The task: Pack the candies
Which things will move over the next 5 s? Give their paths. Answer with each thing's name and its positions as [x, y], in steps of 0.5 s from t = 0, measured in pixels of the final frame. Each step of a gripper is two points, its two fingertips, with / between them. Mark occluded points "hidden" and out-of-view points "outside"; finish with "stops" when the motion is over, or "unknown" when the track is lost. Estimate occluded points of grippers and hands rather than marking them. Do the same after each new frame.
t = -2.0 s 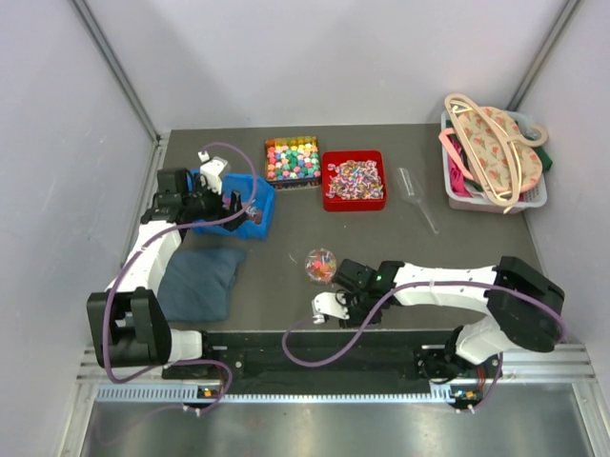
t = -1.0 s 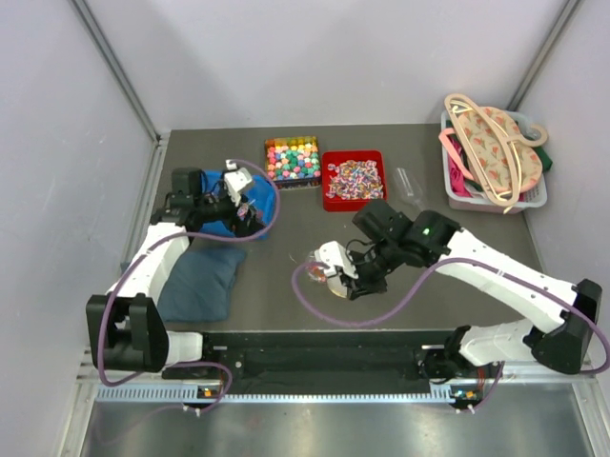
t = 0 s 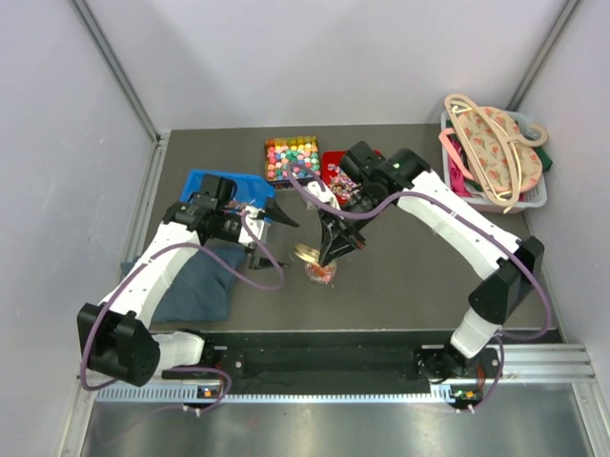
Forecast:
gold jar lid: [308, 253] [297, 250] [296, 249] [300, 250] [305, 244] [311, 224] [327, 203] [330, 196] [330, 196] [330, 196] hidden
robot's left gripper: [299, 227]/[290, 265] [305, 240]/[297, 263] [304, 250]/[300, 262] [304, 254]/[303, 258] [305, 251]/[304, 255] [316, 232]/[316, 235] [333, 212]/[333, 213] [334, 206]/[333, 206] [334, 208]/[334, 208] stops
robot's right gripper: [321, 264]/[321, 264] [308, 258]/[308, 258] [308, 251]/[308, 251] [310, 250]/[309, 249] [336, 253]/[330, 234] [352, 247]/[359, 209] [338, 243]/[348, 205] [324, 234]/[335, 197] [323, 222]/[336, 186] stops

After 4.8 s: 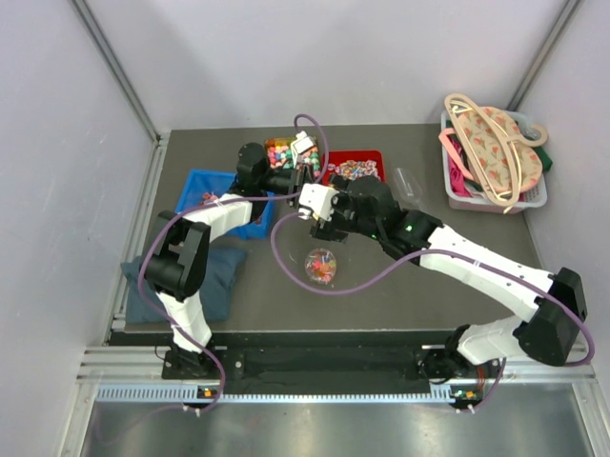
gold jar lid: hidden hidden hidden hidden hidden [330, 199] [330, 200] [330, 202] [332, 204] [337, 215] [341, 222]
robot's left gripper: [334, 211]/[334, 211] [334, 213]/[334, 213] [334, 213]/[334, 213] [334, 213]/[334, 213] [334, 213]/[333, 214] [334, 214]/[334, 215] [334, 214]/[334, 215] [334, 214]/[334, 214] [327, 202]/[322, 205] [295, 192]/[293, 198] [292, 213]/[301, 237]
robot's right gripper: [324, 220]/[335, 188] [320, 218]/[334, 182] [320, 219]/[333, 182] [320, 221]/[333, 185] [327, 224]/[339, 188] [324, 224]/[336, 188] [323, 224]/[334, 189] [324, 222]/[333, 192] [326, 222]/[336, 192] [338, 227]/[349, 197] [343, 233]/[355, 205]

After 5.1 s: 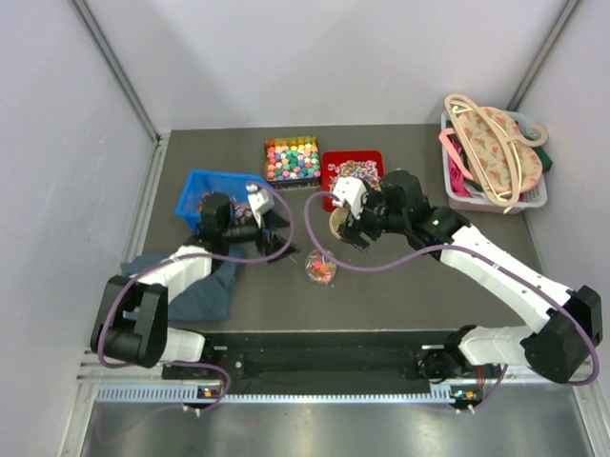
gold jar lid: [341, 223] [339, 226] [336, 226] [336, 226] [347, 228] [356, 246] [356, 267] [352, 272] stops
clear jar of candies: [321, 266] [321, 266] [321, 266] [322, 266] [329, 266] [342, 272] [353, 278] stops
robot's left gripper: [291, 224]/[301, 248] [291, 244]/[305, 267] [297, 254]/[312, 279] [310, 265]/[324, 290] [319, 260]/[332, 283] [349, 267]/[355, 294] stops
robot's right gripper: [343, 235]/[355, 207] [340, 238]/[351, 211] [337, 238]/[347, 211] [337, 238]/[347, 211] [353, 232]/[366, 206] [358, 254]/[365, 228] [364, 290]/[367, 265] [351, 281]/[356, 254] stops

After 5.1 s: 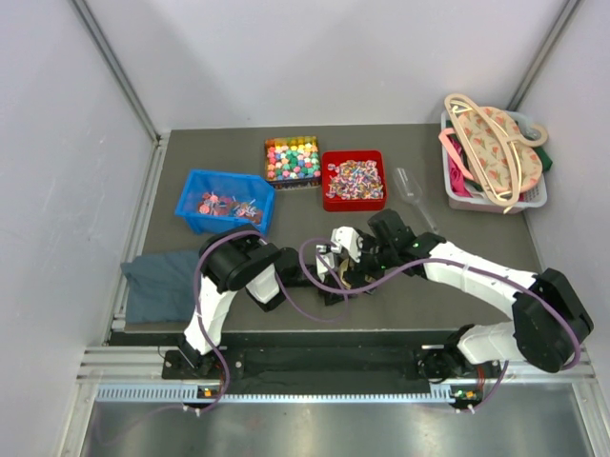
robot's right gripper: [352, 286]/[358, 258] [358, 290]/[365, 259] [356, 277]/[366, 248] [348, 274]/[359, 245] [357, 253]/[364, 238] [352, 259]/[355, 252] [352, 258]/[354, 253] [353, 260]/[355, 256] [354, 266]/[358, 256] stops

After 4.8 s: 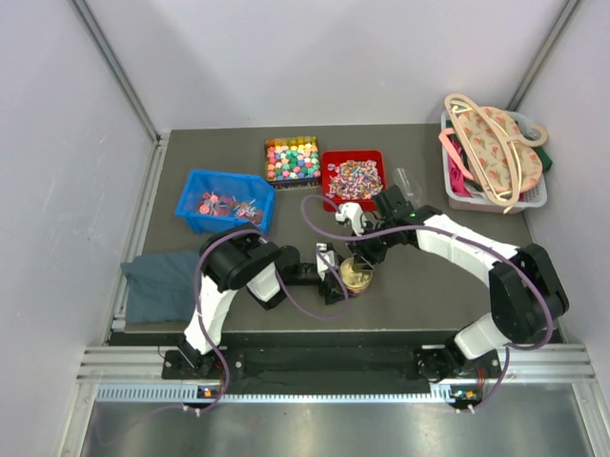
robot's right gripper: [354, 268]/[358, 258] [357, 267]/[360, 260] [363, 271]/[366, 263] [374, 295]/[377, 286] [373, 266]/[377, 253] [352, 262]/[356, 250] [349, 261]/[351, 252] [360, 266]/[363, 256] [367, 280]/[369, 270] [352, 250]/[355, 240] [347, 258]/[350, 249]

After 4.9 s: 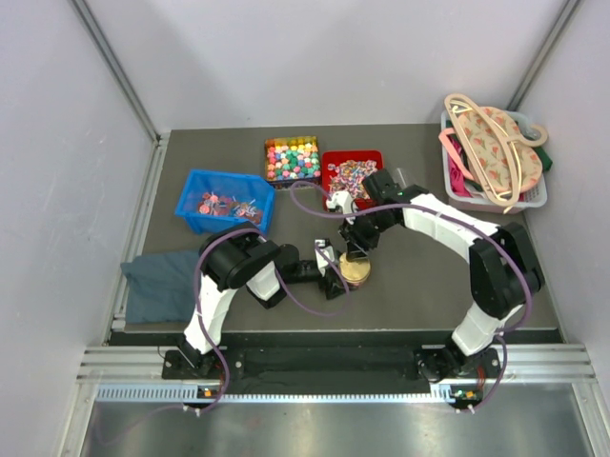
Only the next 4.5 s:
robot's left gripper: [351, 260]/[357, 286] [351, 260]/[356, 286] [351, 262]/[357, 287] [351, 262]/[356, 287] [349, 257]/[356, 282] [349, 257]/[356, 282] [340, 257]/[348, 285] [322, 248]/[329, 277] [253, 159]/[279, 179] [160, 111]/[196, 121]
robot's right gripper: [348, 258]/[351, 248] [349, 258]/[351, 251] [362, 265]/[364, 257] [362, 267]/[364, 259] [363, 303]/[364, 295] [373, 287]/[380, 264] [379, 257]/[394, 230] [389, 238]/[411, 212] [425, 182]/[463, 162] [468, 144]/[522, 130]

